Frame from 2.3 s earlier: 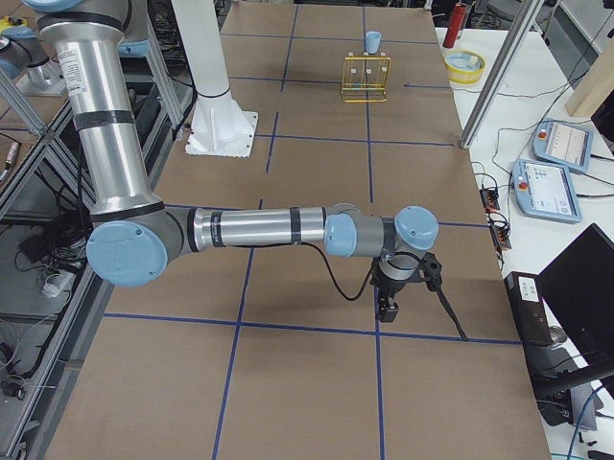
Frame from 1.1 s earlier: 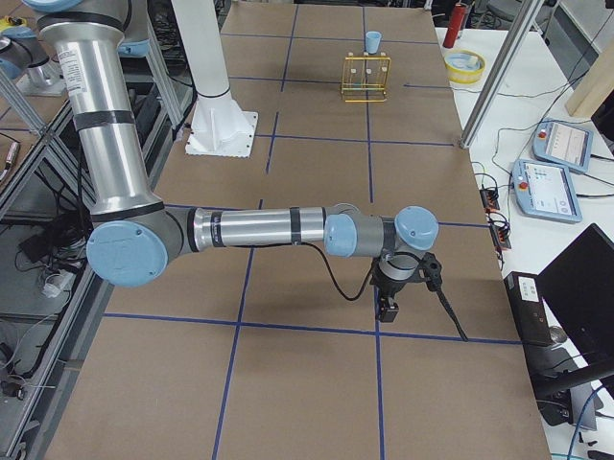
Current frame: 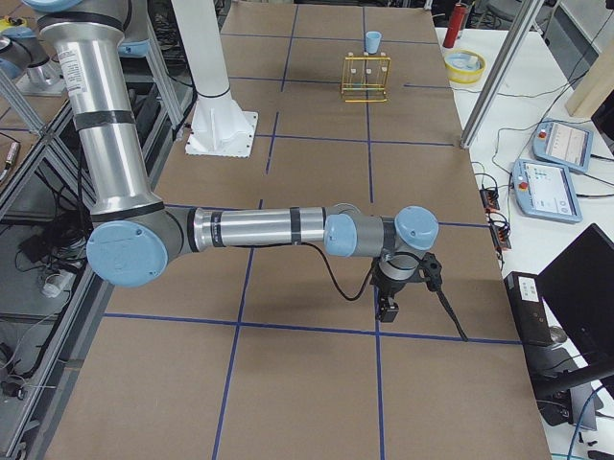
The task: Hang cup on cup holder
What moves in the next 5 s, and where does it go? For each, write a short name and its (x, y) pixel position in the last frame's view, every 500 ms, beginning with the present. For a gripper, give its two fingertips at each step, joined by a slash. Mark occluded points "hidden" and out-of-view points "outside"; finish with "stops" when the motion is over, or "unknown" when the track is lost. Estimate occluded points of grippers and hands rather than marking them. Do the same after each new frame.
robot's left gripper: outside outside outside (373, 7)/(377, 13) (363, 21)/(368, 27) (361, 32)/(366, 40) (358, 43)/(362, 51) (358, 42)/(361, 52) (366, 38)/(371, 47) stops

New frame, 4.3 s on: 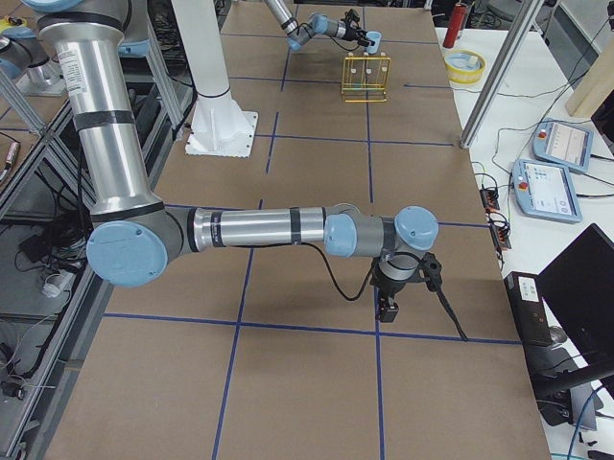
light blue cup: (372, 41) (372, 41) (372, 41) (373, 41) (373, 41) (374, 39) (376, 25) (378, 11) (379, 0) (377, 1) (374, 2)
robot's left gripper: (368, 38)/(373, 47) (368, 40)/(373, 50) (368, 41)/(374, 51) (369, 43)/(374, 53) (370, 45)/(375, 53) (375, 43)/(378, 51) (383, 34)/(384, 44) (386, 12)/(384, 25) outside/(382, 3) outside outside/(377, 3)

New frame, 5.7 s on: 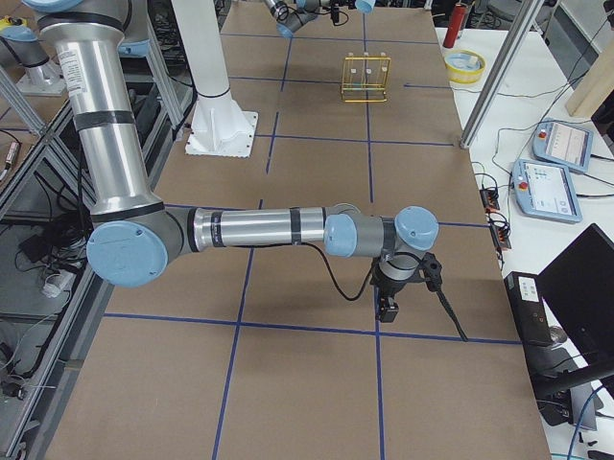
light blue cup: (364, 4) (356, 11) (349, 18) (346, 24) (346, 31) (347, 35) (349, 36) (350, 38) (351, 41) (353, 46) (353, 49)
robot's left gripper: outside/(371, 4) outside/(370, 6) (355, 13)/(354, 18) (349, 21)/(348, 23) (350, 29)/(349, 29) (351, 35)/(349, 35) (353, 34)/(351, 33) (355, 39)/(353, 38) (357, 40)/(354, 39) (357, 45)/(355, 44) (358, 49)/(355, 47)

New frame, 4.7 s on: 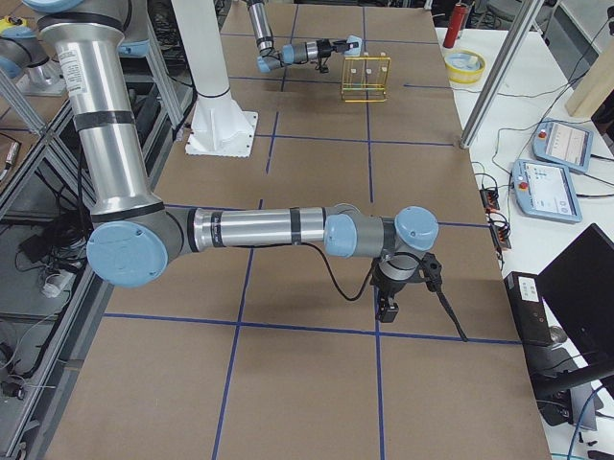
light blue cup: (353, 48) (353, 50) (351, 59) stops
robot's left gripper: (358, 47)/(355, 45) (357, 50)/(355, 48) (357, 51)/(355, 48) (356, 50)/(353, 47) (358, 37)/(356, 39) (362, 22)/(361, 37) (364, 17)/(361, 40) (364, 28)/(358, 50) (362, 45)/(354, 56) (374, 37)/(363, 45) (383, 16)/(373, 22)

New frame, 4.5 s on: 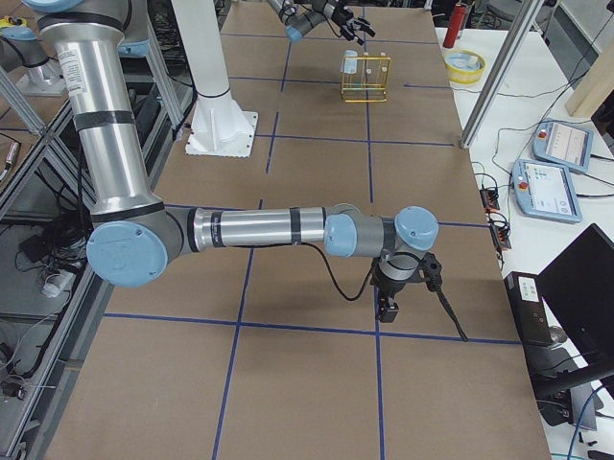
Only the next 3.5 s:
robot's left gripper: (373, 39)/(362, 47) (383, 18)/(372, 24) outside outside outside/(354, 1) outside/(344, 0) stops

